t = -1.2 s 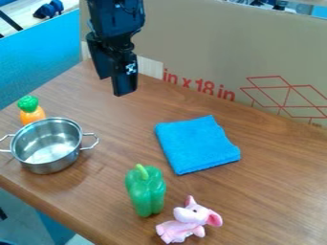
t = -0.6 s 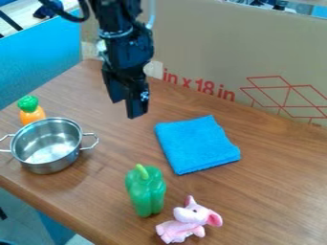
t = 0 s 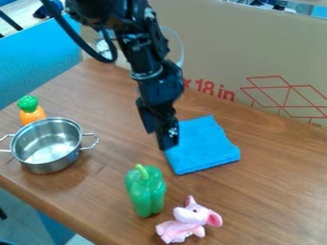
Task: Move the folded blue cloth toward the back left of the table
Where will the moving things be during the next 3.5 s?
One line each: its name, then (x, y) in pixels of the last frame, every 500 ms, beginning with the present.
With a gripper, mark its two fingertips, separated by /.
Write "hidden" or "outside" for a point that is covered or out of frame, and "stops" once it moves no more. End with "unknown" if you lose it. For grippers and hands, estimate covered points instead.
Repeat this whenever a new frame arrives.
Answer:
folded blue cloth: (195, 144) (195, 144) (195, 144) (175, 134) (142, 116) (129, 109) stops
black robot gripper: (152, 131)/(168, 148) (173, 131)/(190, 149) (179, 132)/(196, 150) (148, 122)/(170, 136) (100, 98)/(126, 105) (80, 98)/(108, 104) (78, 114)/(107, 123) (77, 126)/(106, 138)

